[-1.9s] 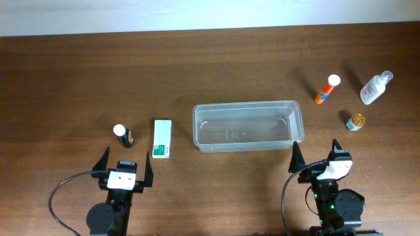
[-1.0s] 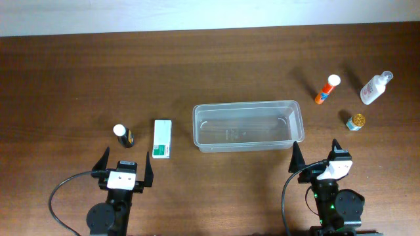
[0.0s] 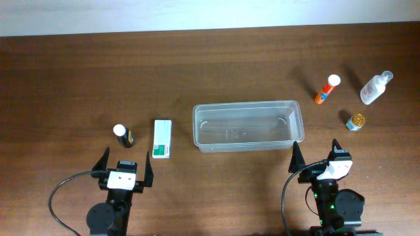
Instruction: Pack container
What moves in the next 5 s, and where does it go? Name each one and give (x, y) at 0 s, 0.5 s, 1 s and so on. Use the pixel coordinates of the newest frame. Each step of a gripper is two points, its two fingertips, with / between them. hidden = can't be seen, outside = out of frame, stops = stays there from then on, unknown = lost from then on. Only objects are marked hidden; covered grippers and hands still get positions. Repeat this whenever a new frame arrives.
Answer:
robot's right gripper: (296, 142)/(329, 141) (297, 140)/(330, 138) (329, 138)/(371, 143) (342, 127)/(388, 133) (367, 112)/(406, 129) (359, 111)/(386, 133) (355, 106)/(376, 130) (355, 107)/(376, 131) (352, 112)/(371, 133) (353, 117)/(366, 132) (355, 120)/(363, 129)

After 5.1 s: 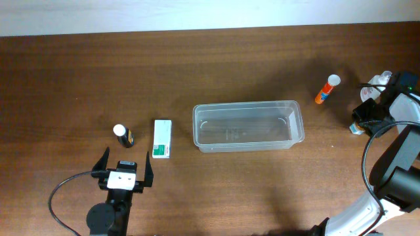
small jar with gold lid: (358, 127) (359, 127) (358, 128) (325, 126) (293, 124) (261, 121) (258, 125) (255, 128) stops
robot's right gripper: (355, 121)/(363, 130) (356, 123)/(362, 130) (354, 124)/(360, 131) (366, 116)/(373, 124) (310, 100)/(319, 104) (255, 120)/(265, 121) (251, 127)/(260, 128) (250, 128)/(259, 129) (249, 129)/(258, 130) (248, 131)/(265, 132) (254, 101)/(276, 102)

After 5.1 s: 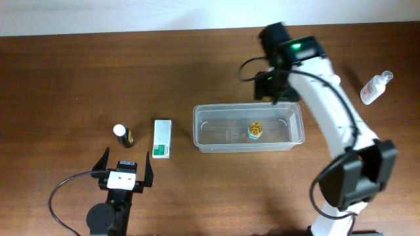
orange tube with white cap: (327, 89) (327, 89) (327, 89) (327, 89) (327, 89) (329, 90) (335, 91) (338, 95) (303, 107) (290, 116) (288, 116)
robot's right gripper: (264, 95)/(287, 97) (322, 73)/(349, 80) (317, 75)/(340, 81) (318, 80)/(339, 86) (325, 83)/(337, 86) (327, 83)/(334, 85) (333, 88)/(338, 90) (333, 86)/(340, 87) (296, 101)/(302, 102) (287, 113)/(293, 114) (285, 111)/(292, 112)

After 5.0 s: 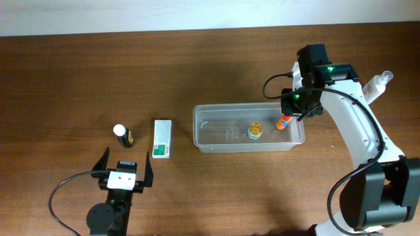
robot's right gripper: (285, 111)/(292, 112) (282, 112)/(291, 113) (283, 101)/(302, 102) (363, 57)/(400, 70) (372, 62)/(405, 71) (373, 70)/(406, 74) (367, 80)/(396, 84) (366, 82)/(389, 85) (371, 83)/(382, 85) (374, 83)/(380, 84) (377, 79)/(382, 80)

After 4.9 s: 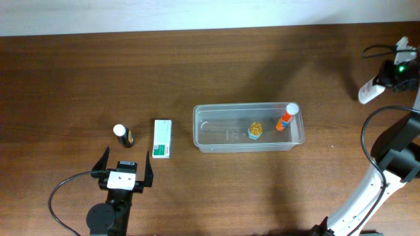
white bottle with clear cap: (375, 87) (391, 66) (360, 81) (313, 118) (287, 118) (276, 115) (274, 114) (272, 117) stops
robot's right gripper: (375, 81)/(380, 83) (394, 58)/(400, 60) (357, 82)/(365, 83) (308, 119)/(314, 119) (278, 110)/(284, 110) (272, 106)/(277, 105) (271, 109)/(276, 109) (269, 111)/(275, 111) (268, 111)/(276, 111) (266, 106)/(277, 106) (284, 64)/(320, 65)

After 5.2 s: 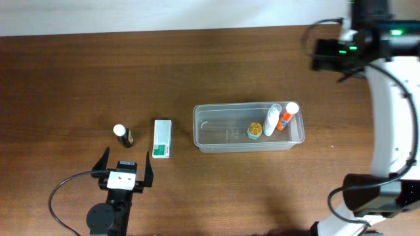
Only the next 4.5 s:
robot's left gripper: (110, 149)/(146, 153) (110, 149)/(146, 153) (110, 149)/(146, 153) (110, 148)/(146, 153) (118, 140)/(157, 152) (120, 111)/(158, 130) (133, 104)/(165, 117) (149, 105)/(181, 114) (149, 120)/(180, 122) (149, 131)/(180, 131)
robot's right gripper: (324, 64)/(362, 72) (373, 80)/(412, 97) (369, 89)/(405, 105) stops

